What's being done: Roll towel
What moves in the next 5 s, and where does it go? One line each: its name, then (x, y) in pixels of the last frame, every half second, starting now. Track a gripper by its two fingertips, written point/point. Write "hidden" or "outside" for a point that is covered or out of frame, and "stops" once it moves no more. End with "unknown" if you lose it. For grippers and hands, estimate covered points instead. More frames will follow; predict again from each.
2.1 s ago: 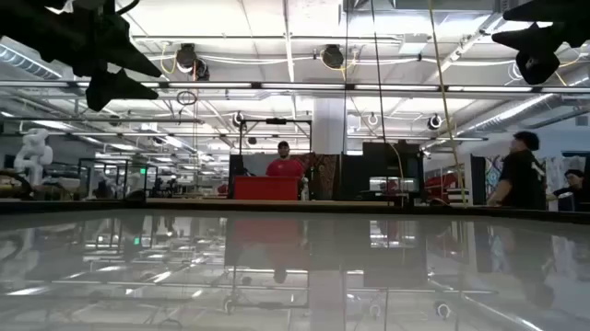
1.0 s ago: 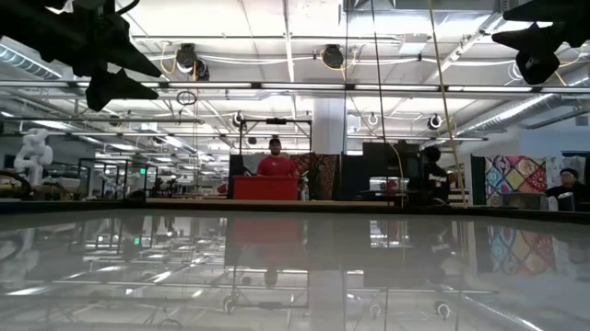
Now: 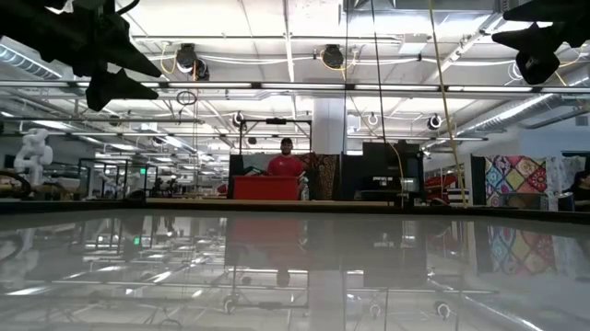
robot's right gripper: (503, 19)/(493, 38) (503, 19)/(493, 38) (503, 19)/(493, 38) (503, 19)/(493, 38) (503, 19)/(493, 38) (503, 19)/(493, 38) (503, 21)/(493, 40) (505, 31)/(495, 49) (505, 28)/(494, 46) (504, 27)/(494, 46) (504, 23)/(493, 41)

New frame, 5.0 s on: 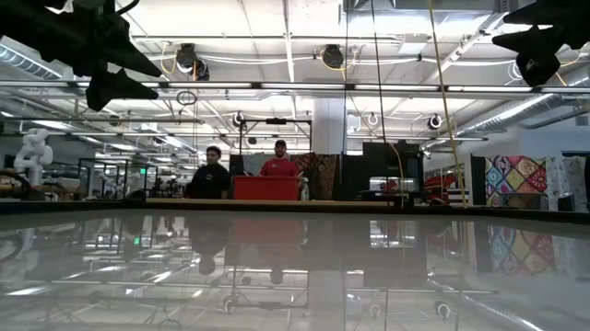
robot's left gripper: (157, 98)/(160, 77) (157, 98)/(160, 77) (157, 98)/(160, 77) (157, 98)/(160, 77) (165, 86)/(167, 64) (174, 61)/(172, 35) (193, 46)/(185, 17) (200, 56)/(193, 28) stops
robot's right gripper: (504, 23)/(493, 41) (504, 23)/(493, 41) (497, 29)/(489, 45) (496, 13)/(487, 31) outside outside/(454, 1) outside/(437, 18) (440, 11)/(430, 31) (438, 37)/(428, 55) (428, 68)/(419, 82) (434, 70)/(419, 86)

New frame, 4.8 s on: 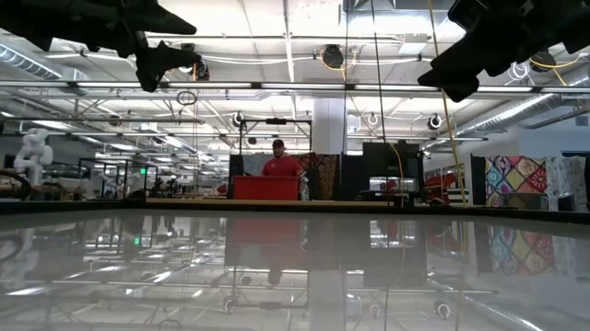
robot's right gripper: (430, 67)/(418, 82) (448, 91)/(430, 107) (449, 92)/(430, 107) (449, 92)/(430, 108) (448, 92)/(430, 108) (448, 92)/(430, 107) (428, 60)/(414, 82) (402, 87)/(386, 104) (379, 53)/(349, 85) outside/(209, 30) outside/(31, 24)

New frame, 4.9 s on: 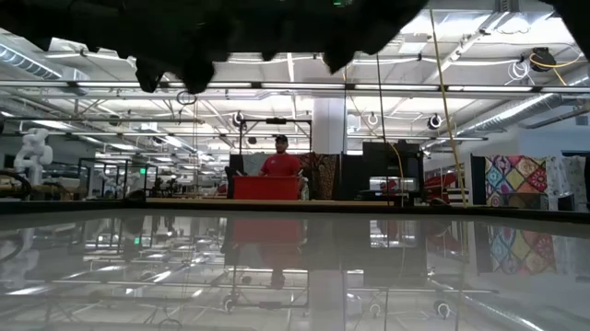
robot's left gripper: (200, 60)/(195, 33) (200, 60)/(195, 33) (200, 60)/(196, 33) (190, 84)/(186, 57) (103, 151)/(95, 122) (49, 214)/(35, 203) (27, 209)/(1, 198) outside outside (130, 185)/(121, 173) (88, 106)/(75, 98)
robot's right gripper: outside/(70, 23) outside outside outside outside outside outside (36, 180)/(48, 194) (134, 127)/(122, 152) (126, 156)/(129, 159) (73, 116)/(93, 120)

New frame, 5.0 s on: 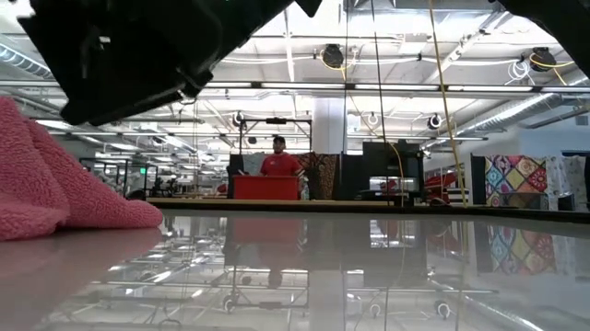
pink towel: (48, 188) (50, 191) (48, 189) (98, 148) (147, 106) (275, 204) (273, 205) (275, 207) (275, 199) (257, 160) (238, 115)
robot's left gripper: (88, 106)/(75, 98) (104, 38)/(100, 20) (123, 36)/(121, 17) (129, 36)/(128, 17) (148, 19)/outside (149, 58)/(141, 44) (232, 88)/(224, 73) (229, 174)/(224, 192) (246, 188)/(246, 189) (244, 44)/(244, 44) outside
robot's right gripper: (73, 116)/(93, 120) outside/(30, 124) outside outside outside (331, 188)/(327, 188) (321, 165)/(308, 160) (350, 94)/(329, 99) (383, 68)/(360, 72) (338, 55)/(330, 56) (277, 8)/(285, 1)

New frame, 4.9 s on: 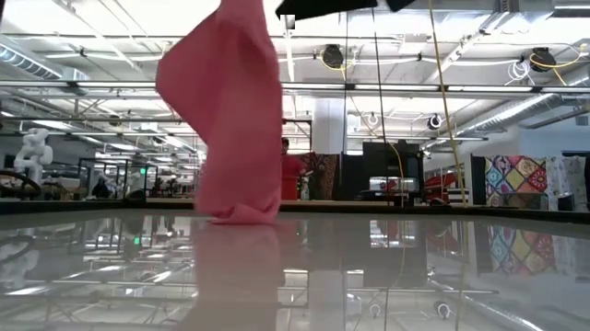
pink towel: (232, 115) (259, 113) (286, 111) (314, 128) (343, 157) (372, 185) (380, 195) (380, 193) (364, 193) (289, 187) (271, 198)
robot's left gripper: outside outside outside outside (232, 24)/(232, 21) (218, 127)/(214, 127) (199, 206)/(196, 199) (208, 231)/(207, 224) (195, 196)/(195, 195) (177, 77)/(176, 76) (140, 152)/(140, 151)
robot's right gripper: (282, 16)/(289, 10) (260, 14)/(272, 2) (271, 34)/(289, 14) (285, 4)/(285, 3) outside (403, 101)/(403, 101) (410, 125)/(410, 125) (407, 122)/(407, 122) (411, 124)/(410, 124) (417, 110)/(415, 110) (334, 134)/(322, 114)

